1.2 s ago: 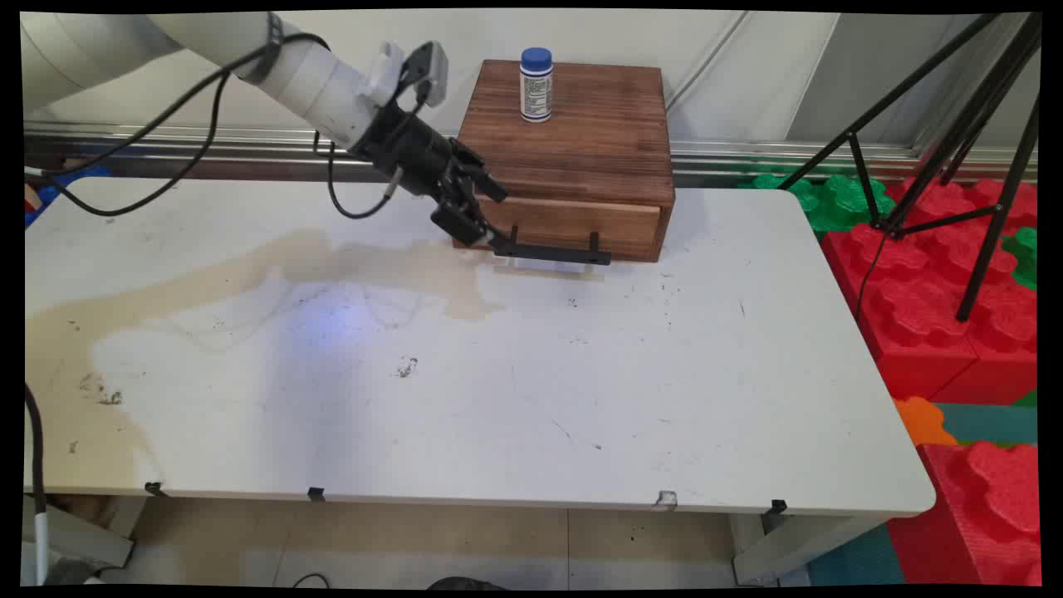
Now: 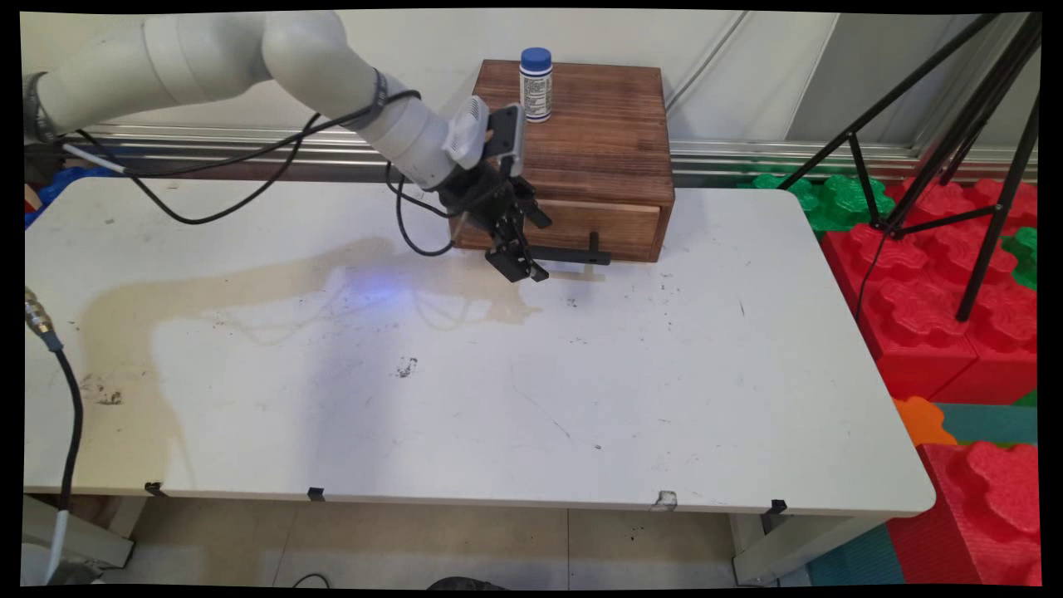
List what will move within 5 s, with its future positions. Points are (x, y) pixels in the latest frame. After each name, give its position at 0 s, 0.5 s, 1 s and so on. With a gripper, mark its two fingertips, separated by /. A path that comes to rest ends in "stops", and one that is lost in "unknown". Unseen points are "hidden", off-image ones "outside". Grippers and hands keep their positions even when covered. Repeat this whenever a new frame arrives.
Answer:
wooden drawer with black handle: (561, 181) (561, 183) (561, 184) (561, 187) (561, 199) (560, 211) (560, 224) (559, 239) (558, 255) (556, 266) (556, 277)
blue box: hidden hidden hidden hidden hidden hidden (586, 237) (585, 252) (583, 267) (581, 278) (581, 289)
black robot gripper: (550, 224)/(546, 276) (552, 234)/(548, 287) (554, 245)/(549, 297) (556, 255)/(549, 308) (555, 271)/(545, 326) (553, 287)/(540, 344) (551, 304)/(535, 363) (549, 324)/(531, 384) (547, 345)/(527, 406) (545, 358)/(523, 421) (541, 372)/(518, 439)

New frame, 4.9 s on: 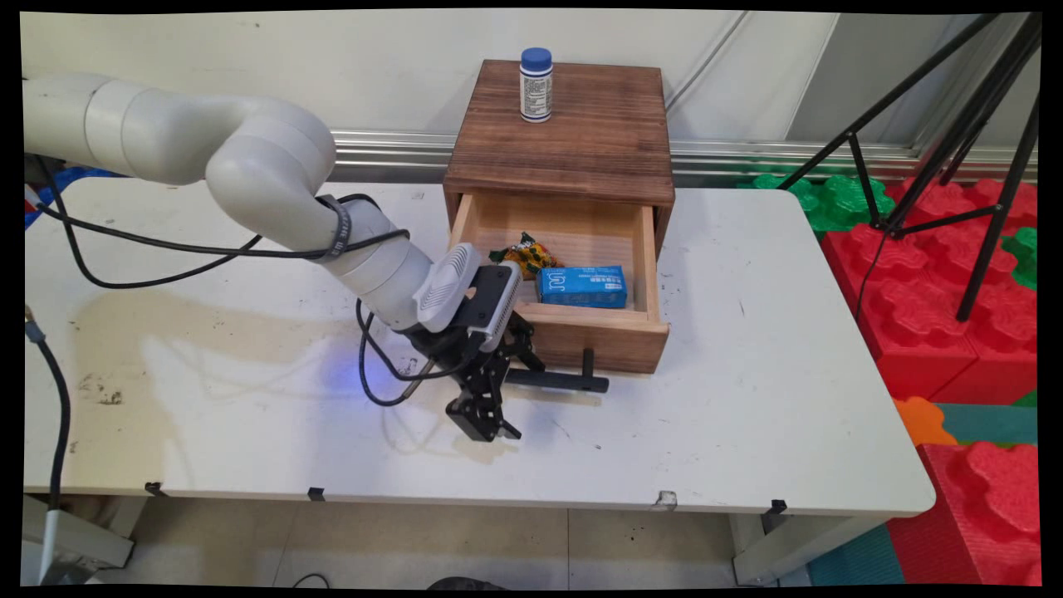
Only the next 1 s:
wooden drawer with black handle: (556, 276) (555, 288) (555, 298)
blue box: (581, 287) (580, 300) (580, 310)
black robot gripper: (541, 370)/(518, 437) (540, 386)/(515, 454) (539, 399)/(513, 469)

